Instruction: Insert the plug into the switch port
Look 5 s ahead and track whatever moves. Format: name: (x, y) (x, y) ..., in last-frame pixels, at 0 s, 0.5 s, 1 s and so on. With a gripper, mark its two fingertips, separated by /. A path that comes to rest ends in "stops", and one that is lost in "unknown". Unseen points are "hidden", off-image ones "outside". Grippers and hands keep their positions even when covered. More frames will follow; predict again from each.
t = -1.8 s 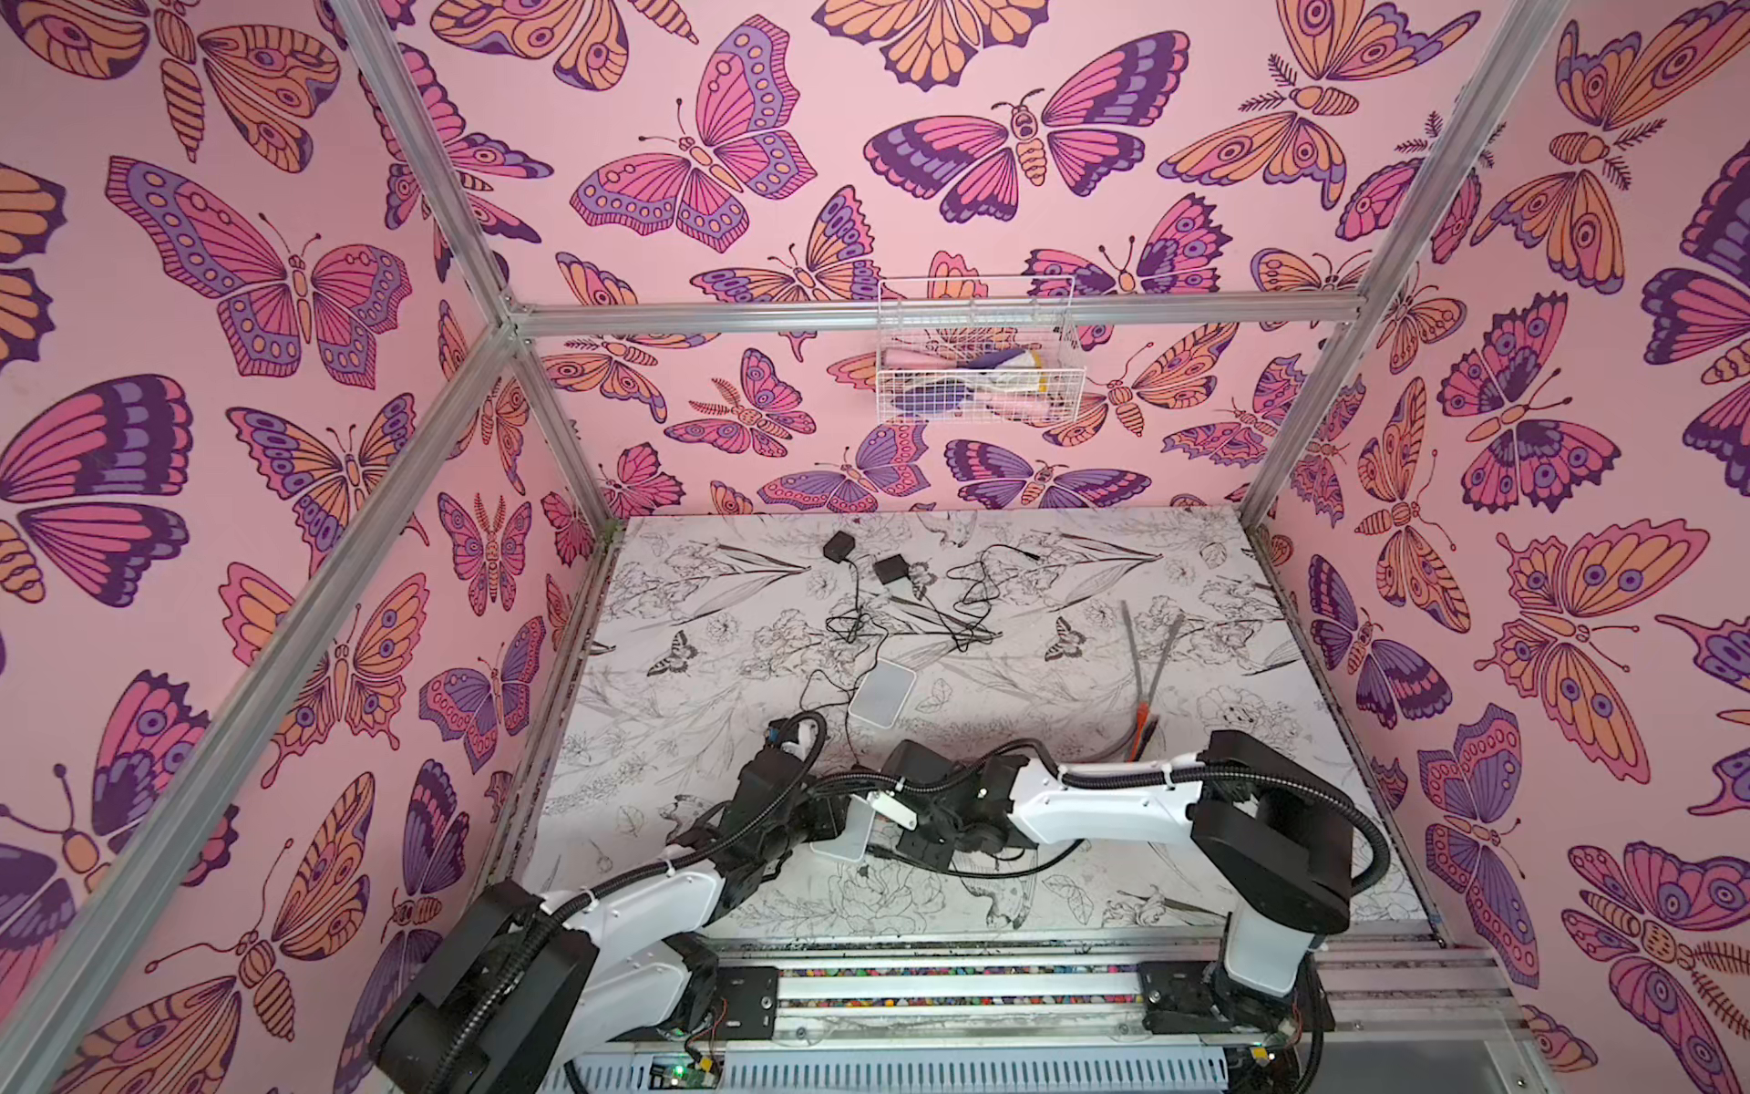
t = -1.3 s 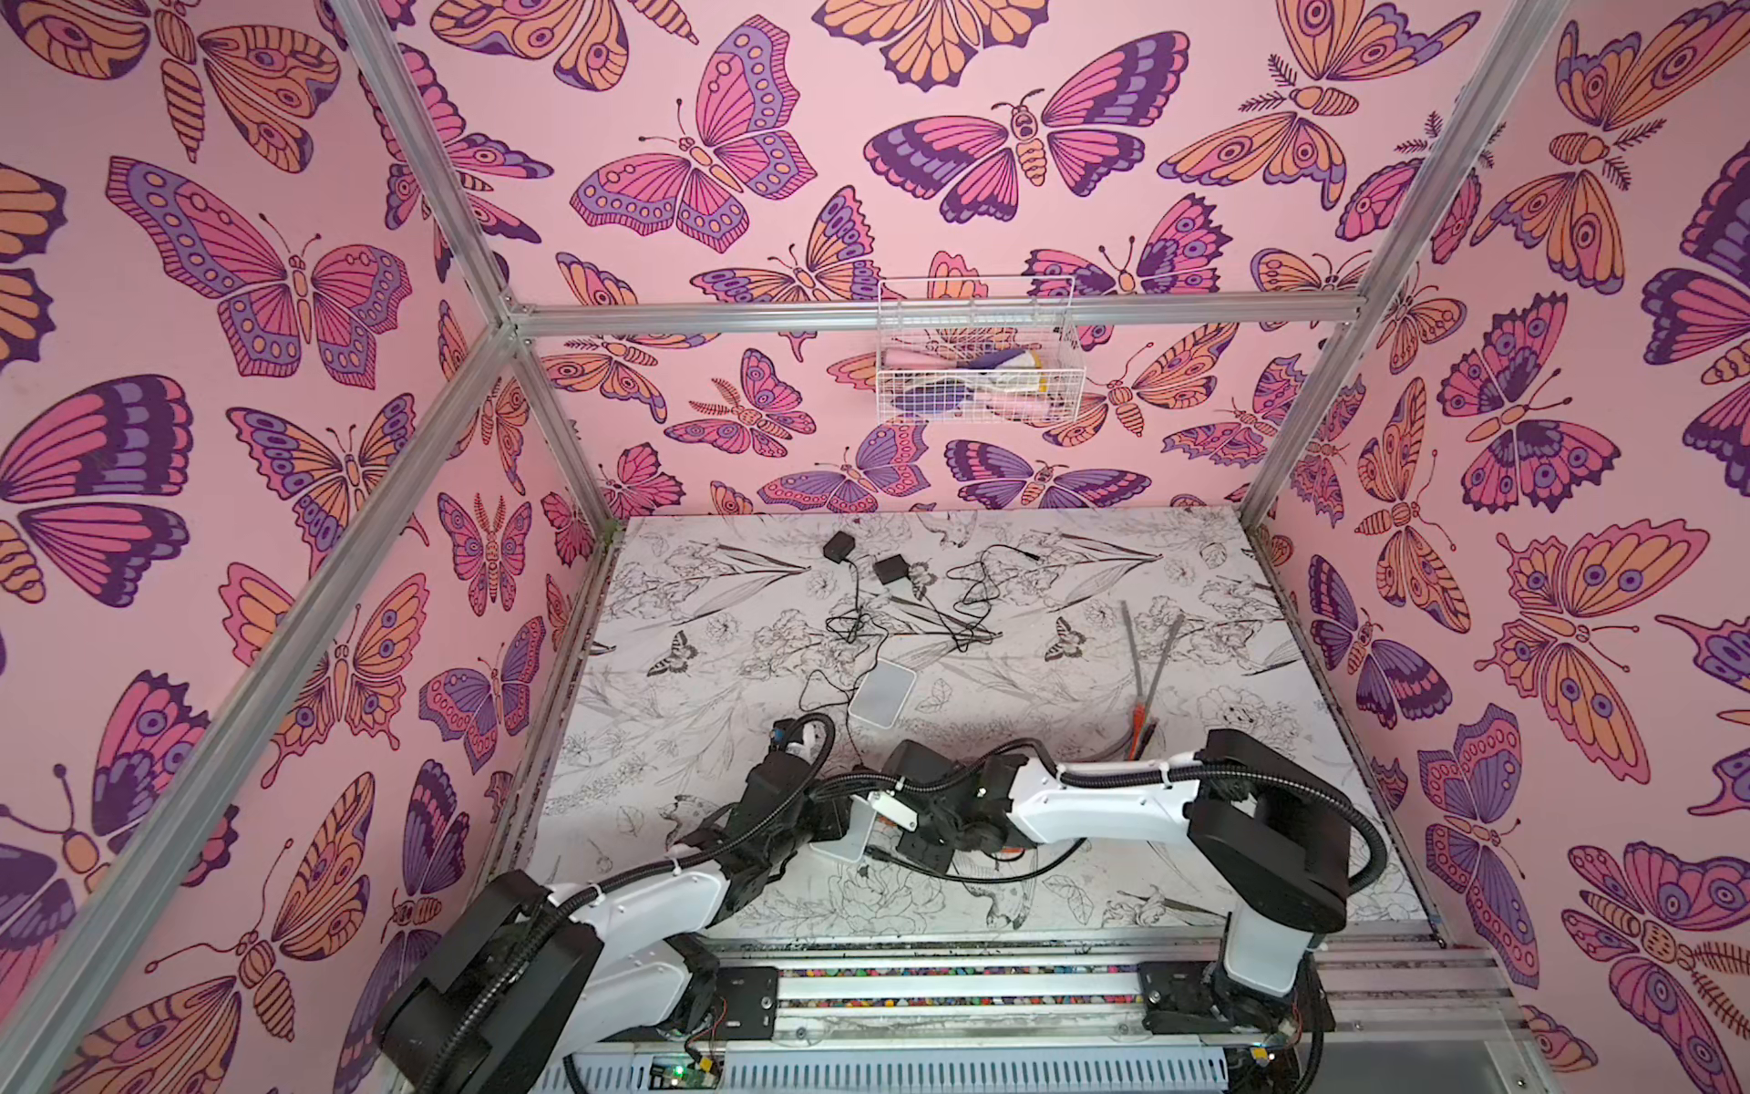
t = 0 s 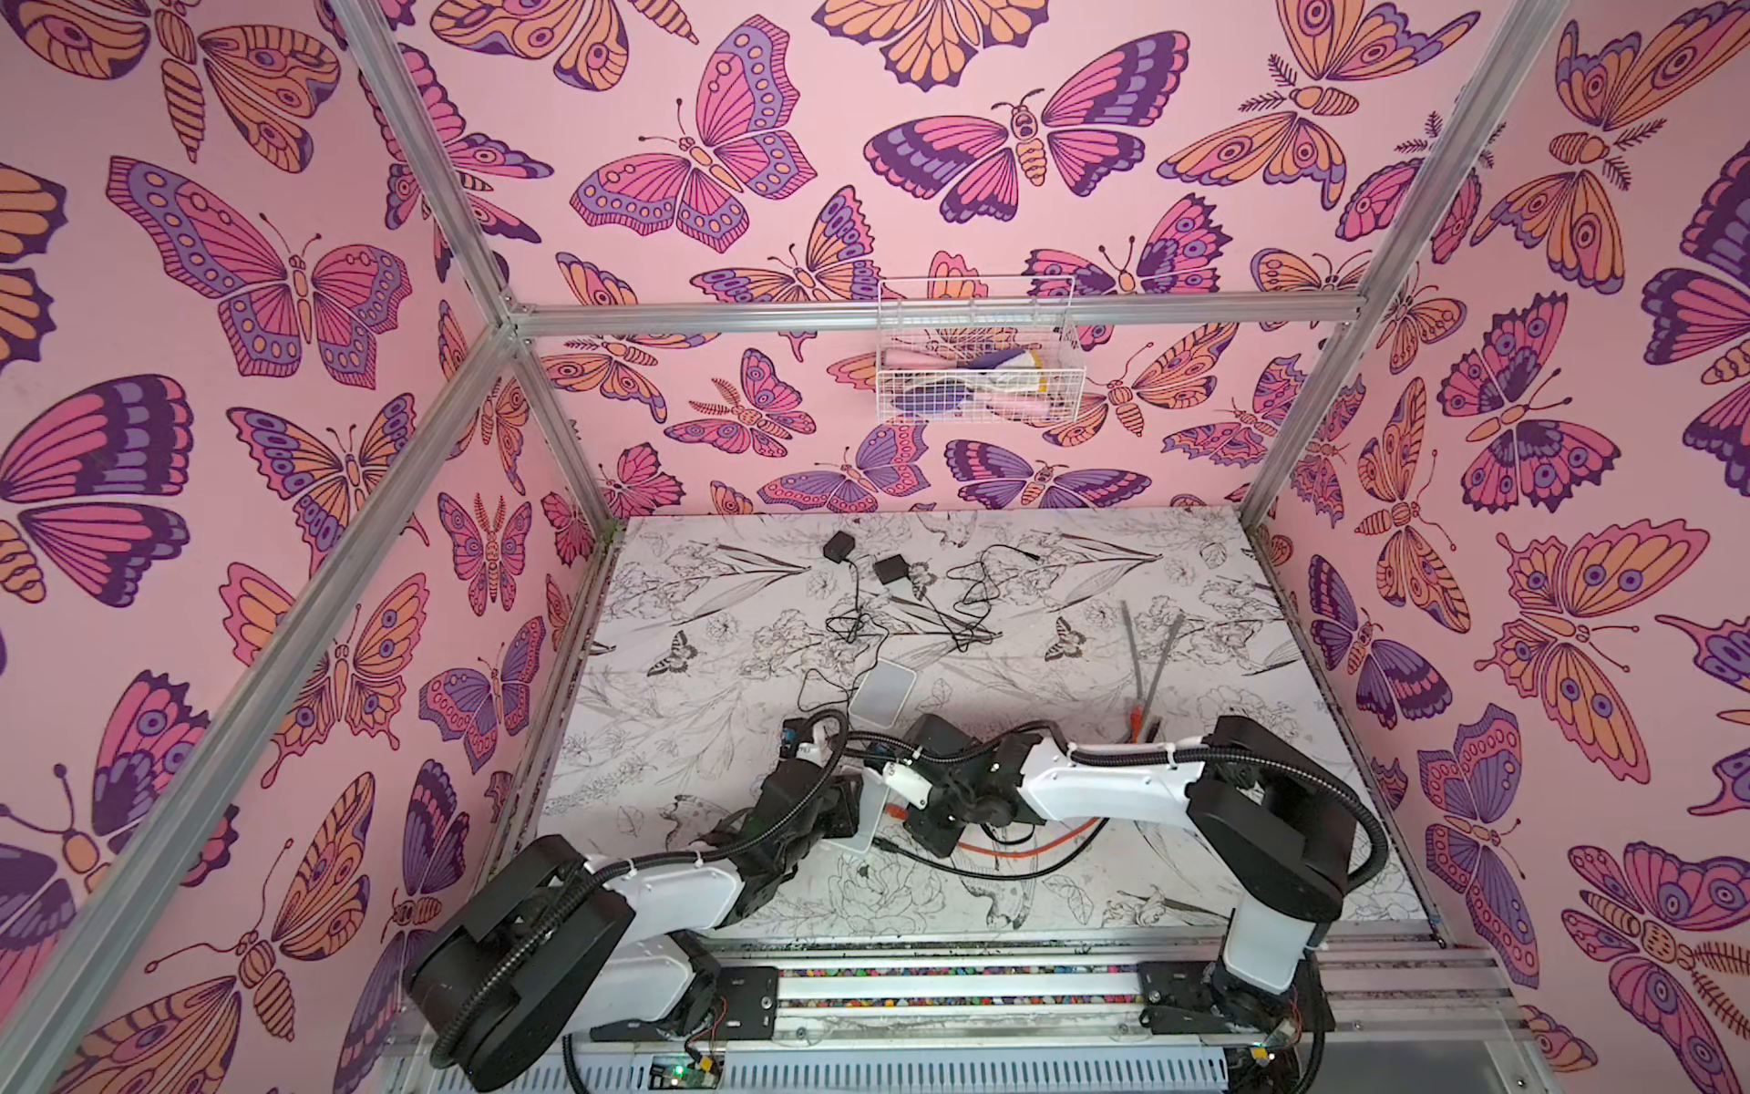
small white network switch: (859, 807) (864, 801) (864, 799) (864, 799) (860, 802) (855, 805) (848, 803) (839, 796) (830, 789) (813, 779) (794, 768)
orange ethernet cable: (1053, 829) (1053, 829) (1053, 826) (1053, 826) (1050, 826) (1048, 826) (1041, 824) (1030, 820) (1019, 816) (1003, 819) (985, 825)
black ethernet cable: (1050, 853) (1055, 851) (1055, 851) (1055, 851) (1053, 849) (1051, 848) (1044, 846) (1034, 843) (1025, 840) (1012, 843) (998, 847)
robot's left gripper: (838, 786)/(863, 784) (845, 780)/(869, 779) (850, 776)/(873, 776) (850, 777)/(872, 778) (849, 778)/(872, 778) (835, 779)/(860, 779) (827, 760)/(858, 762) (895, 818)/(931, 827) (855, 801)/(891, 801) (824, 750)/(861, 748) (855, 678)/(896, 682)
robot's right gripper: (909, 822)/(911, 820) (914, 818)/(915, 816) (917, 814)/(918, 812) (917, 814)/(918, 812) (917, 814)/(918, 812) (899, 805)/(903, 799) (900, 767)/(909, 755) (990, 697)/(1013, 686) (1001, 711)/(1023, 700) (1001, 711)/(1023, 700) (1014, 688)/(1040, 680)

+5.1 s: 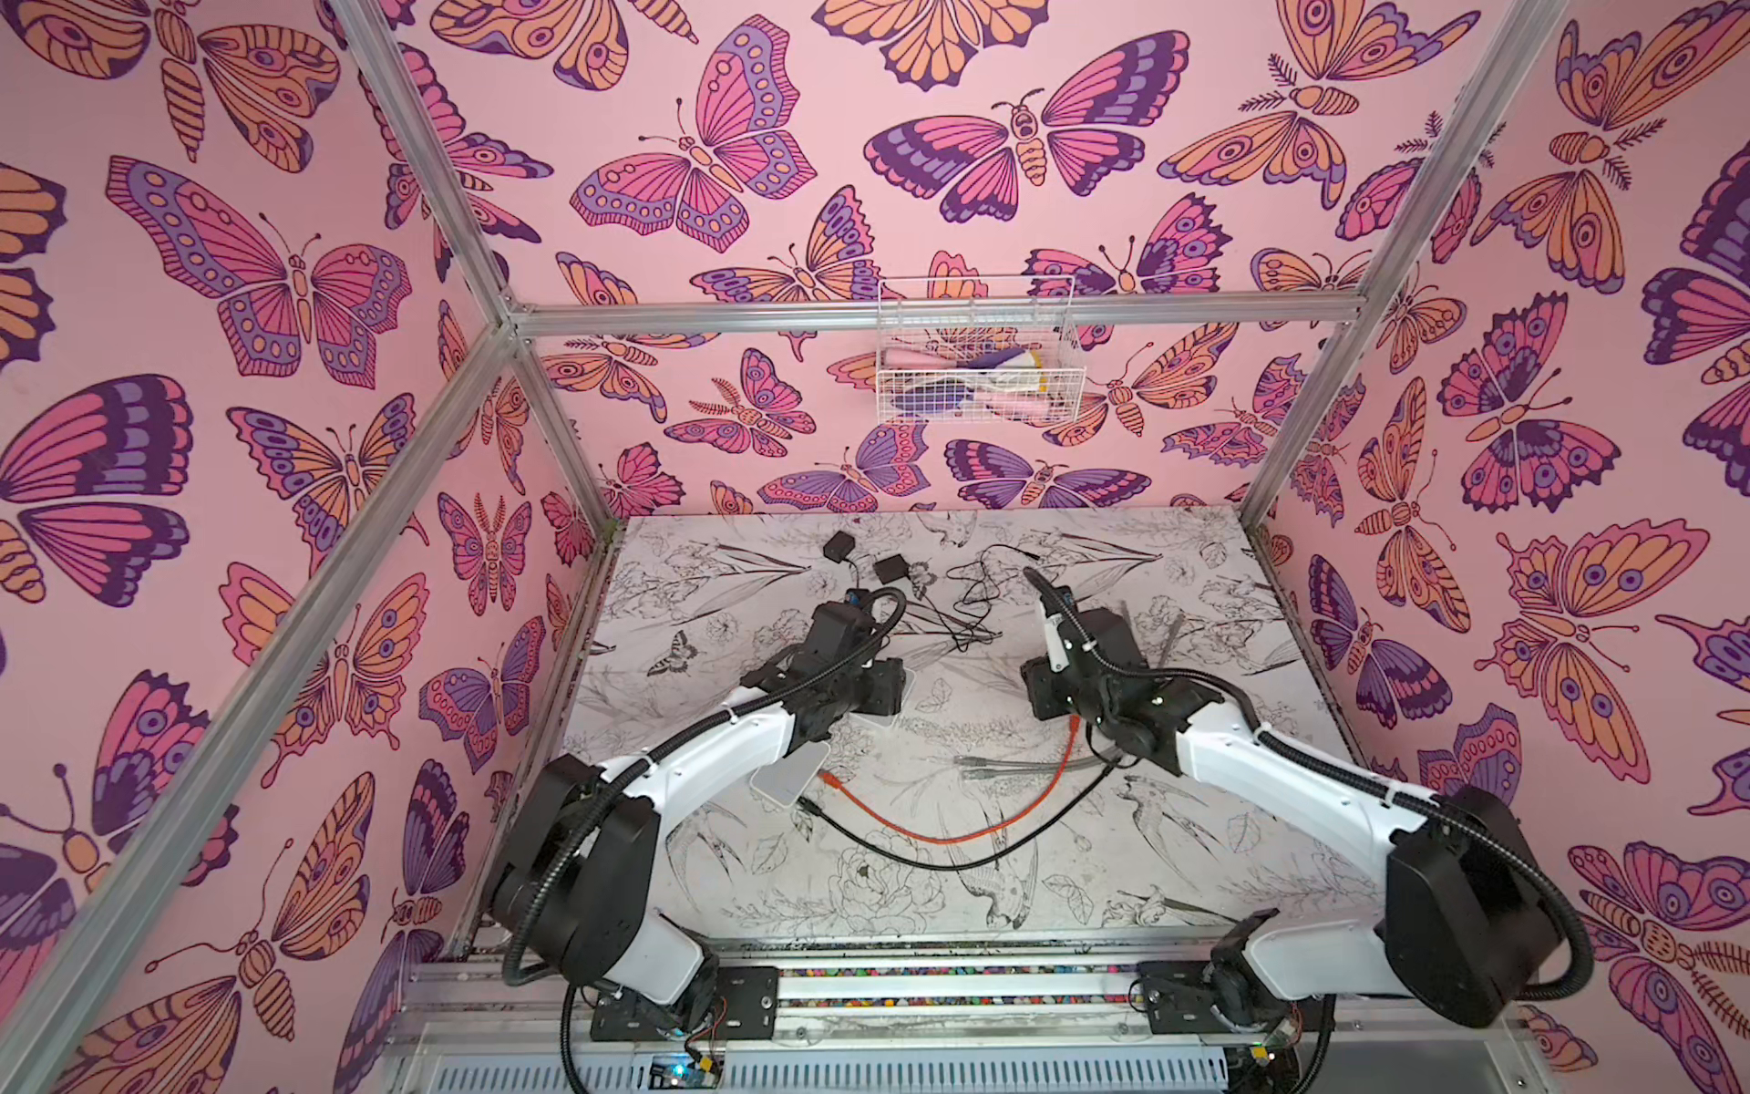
robot's left gripper: (863, 674)/(904, 679) (925, 618)/(964, 626) (972, 597)/(1012, 611) (978, 612)/(996, 620) (897, 639)/(916, 644) (917, 594)/(956, 607) (934, 575)/(970, 587) (923, 583)/(948, 590) (934, 596)/(945, 600) (950, 609)/(951, 609) (985, 596)/(986, 597)
robot's right gripper: (1023, 671)/(1049, 665) (1026, 632)/(1050, 630) (1084, 634)/(1110, 636) (1085, 631)/(1110, 634) (1085, 641)/(1109, 644) (1081, 639)/(1105, 642) (1079, 640)/(1102, 643) (1079, 640)/(1102, 643) (1079, 640)/(1102, 643) (1104, 637)/(1128, 640) (1152, 647)/(1176, 654)

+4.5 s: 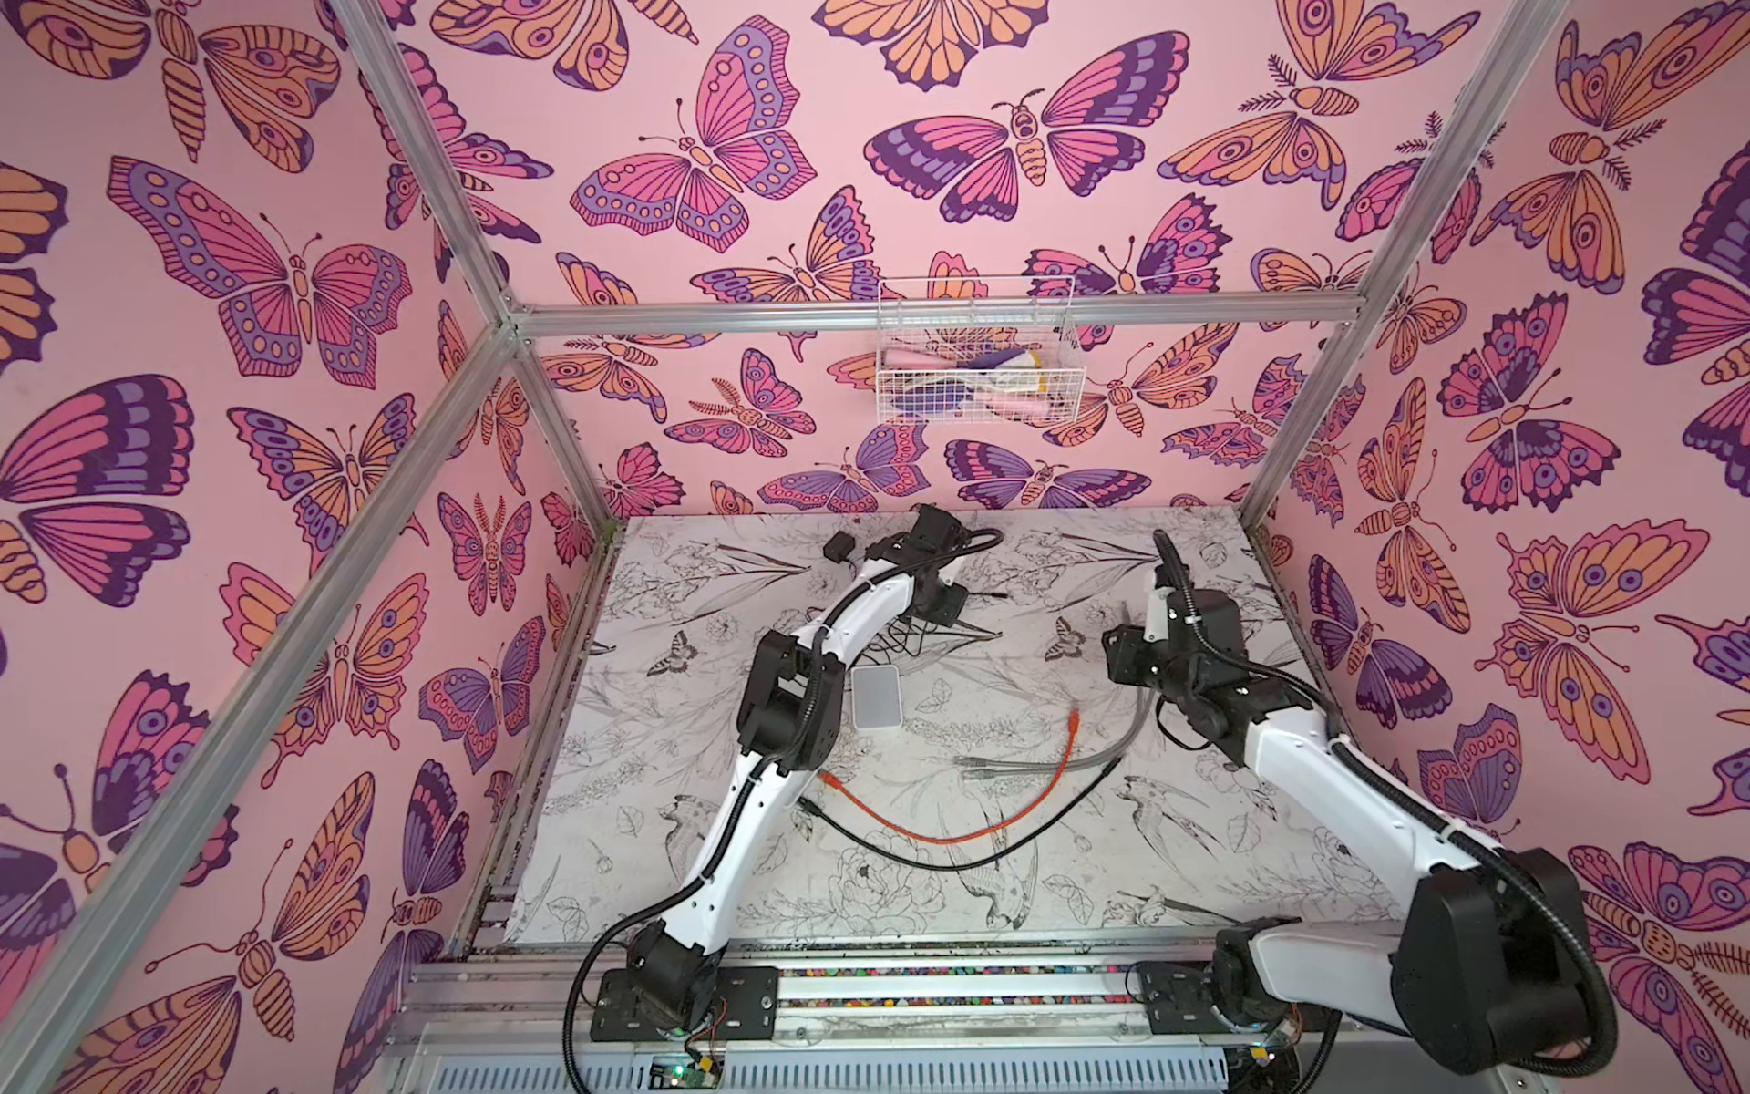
black power adapter with cord and plug: (924, 596) (922, 603) (920, 610) (919, 613) (919, 613) (919, 613) (919, 613) (919, 613) (945, 608) (967, 611) (968, 618)
robot's left gripper: (950, 609)/(951, 609) (985, 596)/(986, 597) (989, 631)/(989, 633) (989, 636)/(989, 637) (988, 632)/(989, 634) (987, 634)/(987, 636) (987, 631)/(987, 633) (961, 596)/(997, 655) (864, 610)/(922, 646) (849, 666)/(908, 683) (856, 684)/(906, 696)
robot's right gripper: (1105, 637)/(1128, 640) (1152, 647)/(1176, 654) (1097, 646)/(1112, 641) (1054, 672)/(1063, 663) (1038, 682)/(1046, 674) (1032, 684)/(1038, 677) (1029, 682)/(1034, 678) (1032, 678)/(1033, 676) (1081, 613)/(1083, 613) (1089, 611)/(1091, 612) (1087, 632)/(1089, 633)

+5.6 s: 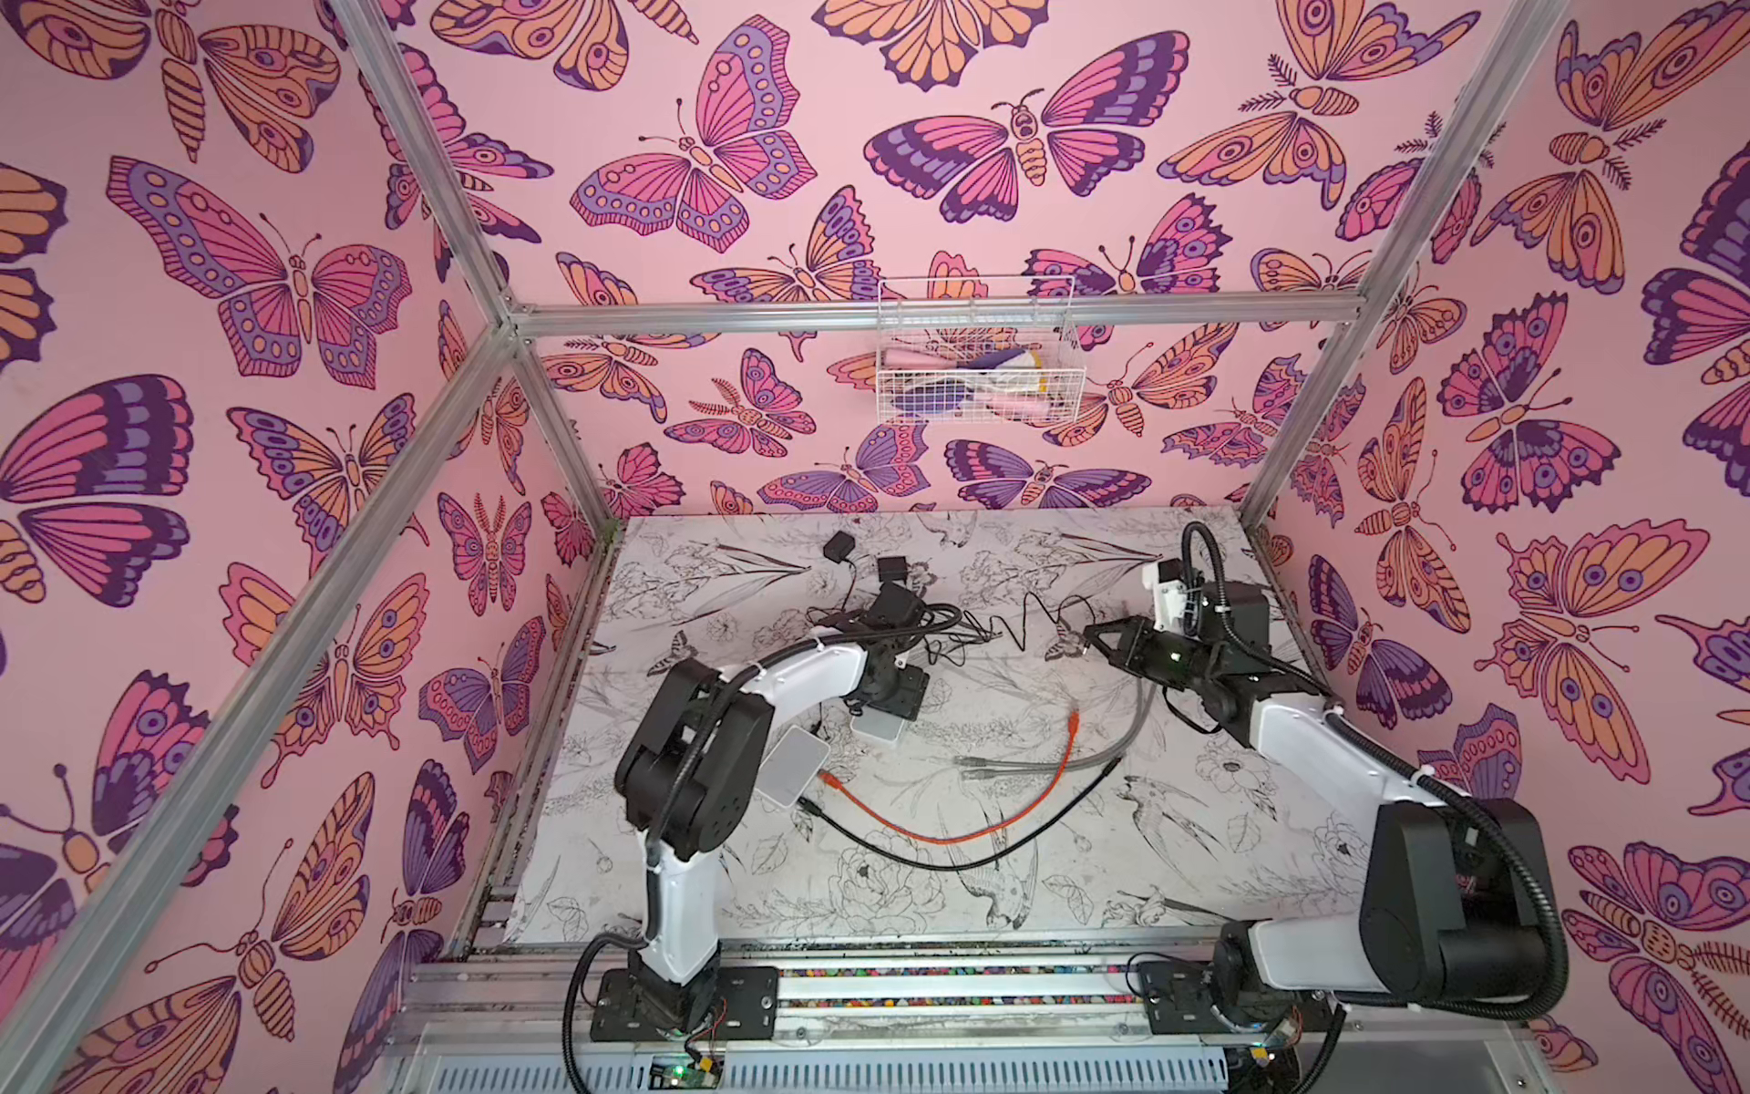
small white network switch: (883, 708) (889, 659) (878, 725) (891, 771) (912, 787) stops
black power adapter with cord and plug: (968, 618) (960, 615) (941, 618) (932, 624) (926, 633) (919, 644) (911, 653) stops
robot's left gripper: (873, 688)/(915, 702) (877, 639)/(920, 664) (878, 692)/(912, 739) (896, 735)/(924, 789) (916, 754)/(941, 812) stops
robot's right gripper: (1087, 631)/(1088, 632) (1070, 624)/(1071, 625) (1019, 626)/(1019, 626) (996, 639)/(996, 638) (976, 680)/(975, 678) (955, 722)/(955, 720) (948, 751)/(947, 749) (939, 752)/(939, 749) stops

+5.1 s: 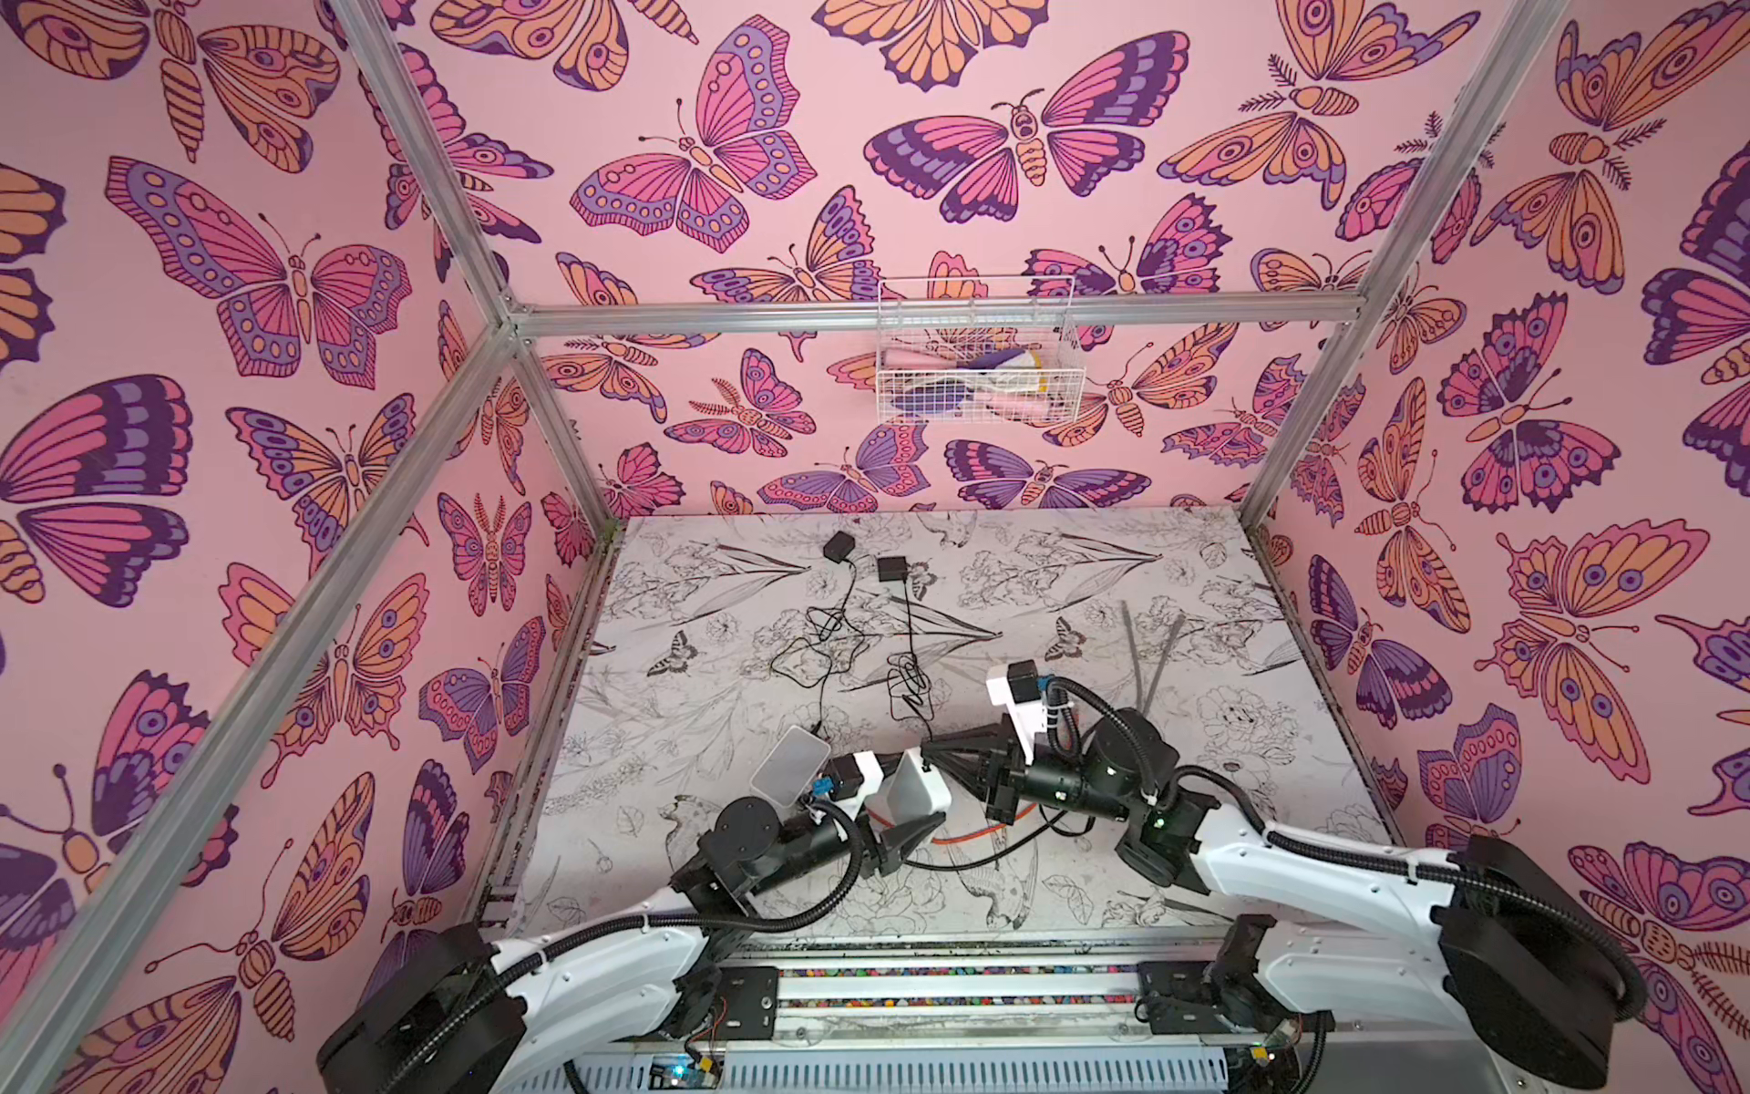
small white network switch: (913, 790) (902, 793) (894, 790) (884, 792) (877, 793) (871, 791) (867, 790) (865, 788) (863, 789) (863, 795) (866, 807)
robot's left gripper: (913, 756)/(941, 808) (899, 756)/(930, 806) (891, 756)/(923, 805) (884, 757)/(917, 804) (873, 755)/(908, 801) (865, 754)/(902, 798) (863, 752)/(900, 795) (860, 749)/(899, 790) (856, 748)/(895, 788) (853, 761)/(891, 804) (862, 767)/(895, 818)
robot's right gripper: (923, 751)/(924, 749) (911, 754)/(912, 751) (905, 754)/(906, 752) (894, 756)/(895, 753) (885, 757)/(887, 754) (878, 755)/(879, 753) (879, 752)/(881, 750) (878, 750)/(880, 747) (875, 748)/(877, 746) (871, 763)/(873, 761) (880, 773)/(881, 770)

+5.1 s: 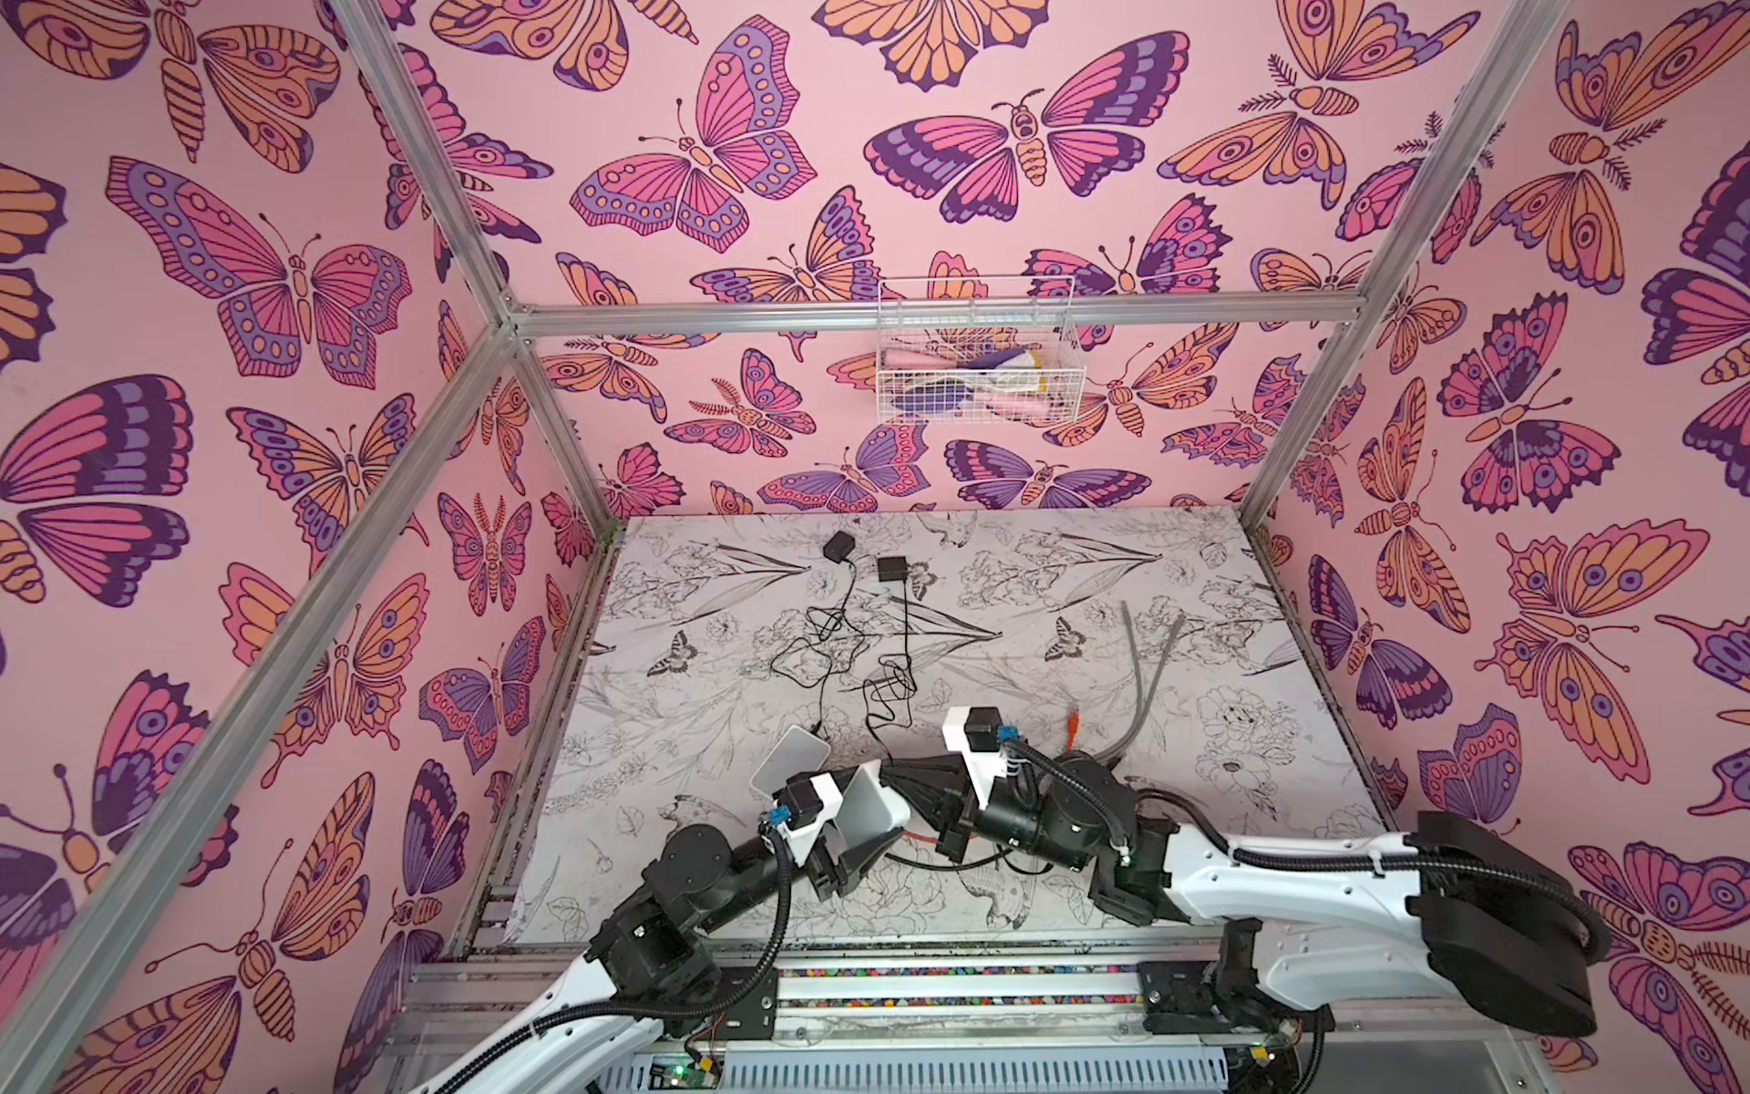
small white network switch: (867, 810) (872, 811) (870, 805) (855, 770) (874, 712) (894, 645) hidden (922, 682) stops
black power adapter with cord and plug: (891, 665) (891, 667) (886, 665) (856, 643) (862, 623) (876, 601) (880, 609) stops
robot's left gripper: (866, 767)/(898, 821) (875, 772)/(903, 830) (871, 764)/(901, 824) (849, 746)/(884, 812) (867, 737)/(901, 800) (890, 586)/(932, 608) (917, 654)/(954, 669) (916, 661)/(956, 673) (882, 657)/(943, 661) (841, 662)/(892, 658) (825, 676)/(869, 674)
robot's right gripper: (883, 776)/(884, 773) (891, 782)/(893, 779) (892, 783)/(903, 757) (968, 818)/(982, 781) (986, 821)/(1002, 784) (1016, 763)/(1040, 737) (1041, 769)/(1066, 745) (1024, 776)/(1051, 754) (1011, 770)/(1041, 746) (973, 755)/(996, 728) (976, 763)/(992, 743)

